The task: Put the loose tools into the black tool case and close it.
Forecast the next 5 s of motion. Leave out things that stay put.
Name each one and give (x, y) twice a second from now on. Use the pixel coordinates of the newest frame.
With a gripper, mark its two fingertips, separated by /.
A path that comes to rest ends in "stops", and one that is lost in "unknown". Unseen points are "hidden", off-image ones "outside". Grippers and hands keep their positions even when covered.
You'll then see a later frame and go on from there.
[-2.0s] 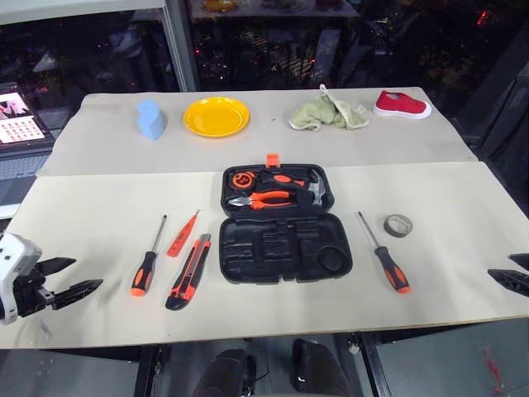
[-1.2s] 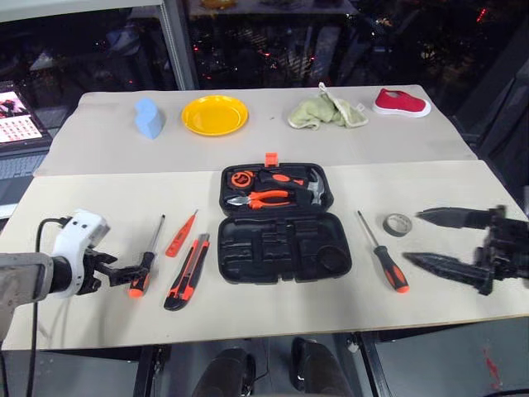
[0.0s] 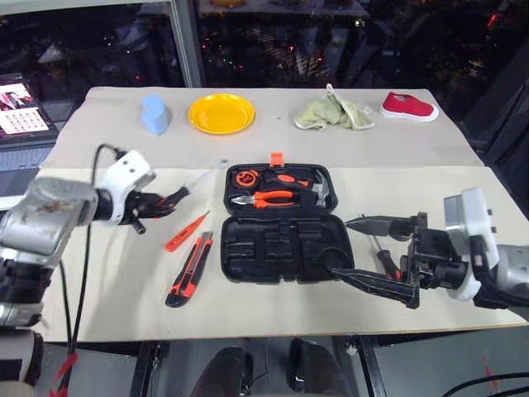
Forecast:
black and orange flathead screwdriver: (182, 193) (269, 222) (271, 226) (274, 222) (275, 223) (275, 223) (278, 223) stops
left gripper: (171, 201)/(175, 209) (242, 217)/(245, 226) (250, 222)/(252, 231) (254, 219)/(255, 230) (263, 216)/(259, 228) (269, 216)/(267, 220) (272, 217)/(269, 221) (273, 218)/(270, 221) (278, 220)/(275, 223) (279, 221)/(276, 224) (283, 223)/(280, 227)
right gripper: (344, 223)/(331, 270) (355, 230)/(334, 270) (362, 228)/(336, 265) (364, 224)/(336, 261) (363, 226)/(336, 262) (361, 229)/(335, 264) (365, 224)/(338, 258) (367, 226)/(339, 259) stops

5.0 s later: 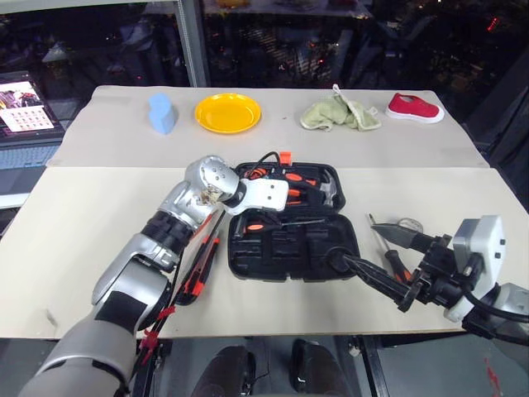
black and orange flathead screwdriver: (281, 225) (284, 224) (282, 226) (271, 225) (268, 224) (266, 224) stops
black and orange Phillips screwdriver: (395, 260) (395, 260) (395, 261) (389, 239) (392, 217) (340, 213) (299, 229) (296, 228) (292, 229) (288, 231) (285, 232)
orange voltage tester pen: (194, 231) (196, 231) (195, 233) (184, 235) (179, 237) stops
orange and black utility knife: (198, 269) (200, 269) (199, 270) (190, 272) (187, 273) (184, 275) stops
roll of black tape: (410, 230) (410, 230) (410, 230) (396, 225) (392, 223) (389, 222) hidden hidden hidden (388, 221) (388, 221)
black tool case: (293, 223) (293, 223) (293, 223) (283, 223) (280, 223) stops
left gripper: (283, 223)/(280, 227) (286, 222)/(283, 226) (264, 203)/(255, 243) (271, 209)/(259, 248) (272, 204)/(262, 245) (246, 215)/(236, 256) (217, 230)/(208, 271) (217, 226)/(211, 268) (217, 222)/(213, 265) (220, 218)/(217, 261) (222, 216)/(220, 258)
right gripper: (370, 226)/(343, 256) (370, 227)/(341, 257) (484, 295)/(442, 299) (473, 290)/(441, 294) (426, 242)/(410, 251) (366, 217)/(357, 232) (326, 219)/(318, 237) (316, 220)/(313, 235) (311, 215)/(308, 233) (307, 206)/(305, 230) (294, 210)/(295, 222)

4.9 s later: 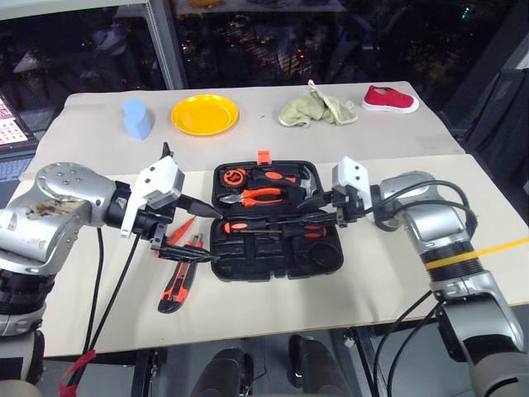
orange voltage tester pen: (175, 237) (175, 237) (175, 237) (175, 237) (175, 237) (184, 234) (181, 235) (180, 227) (196, 222) (256, 232) (256, 240)
left gripper: (222, 216)/(220, 258) (222, 214)/(220, 256) (222, 215)/(219, 256) (226, 216)/(223, 256) (187, 218)/(194, 251) (157, 213)/(173, 240) (165, 215)/(181, 237) (176, 223)/(181, 233) (191, 219)/(195, 227) (248, 226)/(249, 237) (249, 233)/(250, 244)
right gripper: (297, 207)/(298, 220) (283, 223)/(283, 229) (280, 226)/(279, 230) (283, 216)/(282, 221) (329, 201)/(319, 231) (335, 206)/(322, 243) (328, 220)/(310, 257) (332, 222)/(310, 259) (340, 225)/(316, 260) (342, 234)/(318, 269) (346, 235)/(320, 267)

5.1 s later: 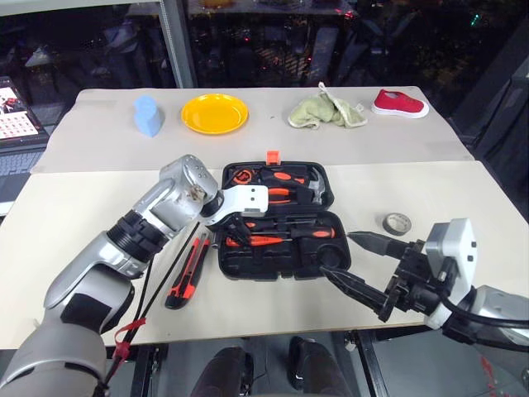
orange and black utility knife: (188, 271) (188, 271) (188, 271) (190, 271) (190, 271) (190, 271) (190, 271) (188, 271) (194, 270) (185, 272) (185, 250)
left gripper: (250, 235)/(250, 246) (250, 232)/(250, 246) (253, 221)/(250, 241) (261, 219)/(259, 223) (258, 228)/(256, 232) (257, 235)/(255, 239) (253, 238)/(250, 242) (252, 224)/(250, 228) (136, 232)/(155, 256) (179, 266)/(198, 288) (180, 250)/(191, 263)
right gripper: (347, 235)/(320, 267) (348, 233)/(320, 265) (350, 237)/(322, 267) (352, 236)/(325, 267) (354, 235)/(326, 264) (353, 234)/(324, 263) (351, 232)/(323, 261) (350, 233)/(323, 263) (318, 229)/(309, 270) (309, 240)/(292, 276) (317, 237)/(300, 273)

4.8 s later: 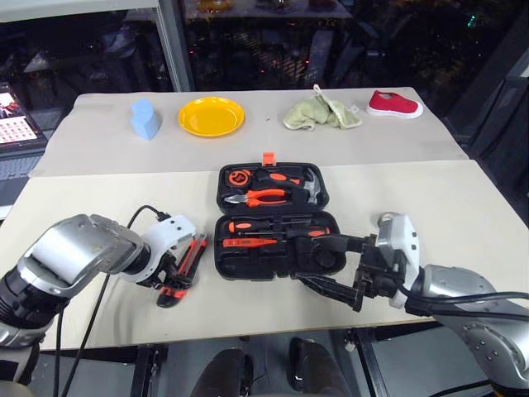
orange and black utility knife: (184, 271) (188, 218) (246, 238) (272, 259) (270, 264) (269, 264) (269, 263) (271, 264) (270, 264) (266, 263) (270, 266)
left gripper: (179, 272)/(192, 285) (181, 218)/(190, 231) (231, 236)/(236, 251) (253, 256)/(257, 271) (260, 245)/(258, 267) (264, 248)/(260, 262) (262, 259)/(259, 267) (271, 239)/(269, 243) (268, 214)/(264, 238) (263, 212)/(259, 251) (264, 213)/(261, 254)
right gripper: (311, 239)/(294, 275) (327, 235)/(309, 270) (337, 245)/(315, 279) (343, 250)/(318, 283) (344, 248)/(318, 280) (344, 248)/(319, 280) (346, 249)/(320, 280) (370, 255)/(342, 278) (467, 255)/(434, 272) (450, 220)/(427, 245) (400, 225)/(384, 246)

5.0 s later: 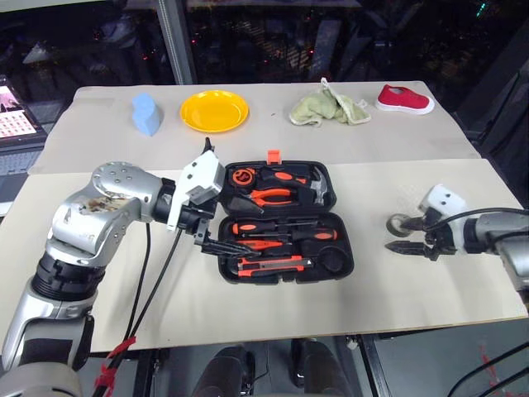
black and orange flathead screwdriver: (271, 226) (269, 224) (269, 224) (269, 224) (269, 224) (269, 224) (268, 229) (267, 244) (267, 249) stops
black and orange Phillips screwdriver: (294, 236) (291, 234) (291, 234) (291, 234) (291, 234) (291, 234) (291, 239) (291, 254) (291, 259) stops
orange voltage tester pen: (256, 245) (254, 243) (254, 243) (254, 243) (254, 243) (254, 243) (254, 249) (251, 265) (250, 269) stops
orange and black utility knife: (270, 266) (268, 264) (268, 264) (268, 264) (267, 264) (267, 264) (268, 270) (267, 288) (264, 293) stops
roll of black tape: (400, 225) (412, 232) (359, 246) (334, 255) (330, 258) (329, 258) (332, 264) (333, 282) (332, 288) (332, 292) (332, 293)
black tool case: (284, 223) (282, 222) (282, 222) (282, 222) (282, 222) (282, 222) (282, 227) (281, 242) (280, 247) stops
left gripper: (264, 213)/(261, 254) (268, 211)/(266, 253) (267, 219)/(261, 261) (268, 222)/(260, 264) (244, 219)/(242, 251) (212, 224)/(215, 235) (216, 244)/(216, 249) (210, 256)/(211, 263) (195, 232)/(208, 245) (205, 219)/(213, 230) (222, 216)/(221, 221)
right gripper: (400, 225)/(384, 246) (407, 234)/(393, 241) (354, 248)/(344, 257) (329, 250)/(324, 273) (347, 236)/(341, 261) (367, 221)/(359, 228) (348, 232)/(345, 236) (354, 248)/(349, 253) (370, 228)/(356, 241) (357, 216)/(347, 225) (334, 213)/(332, 217)

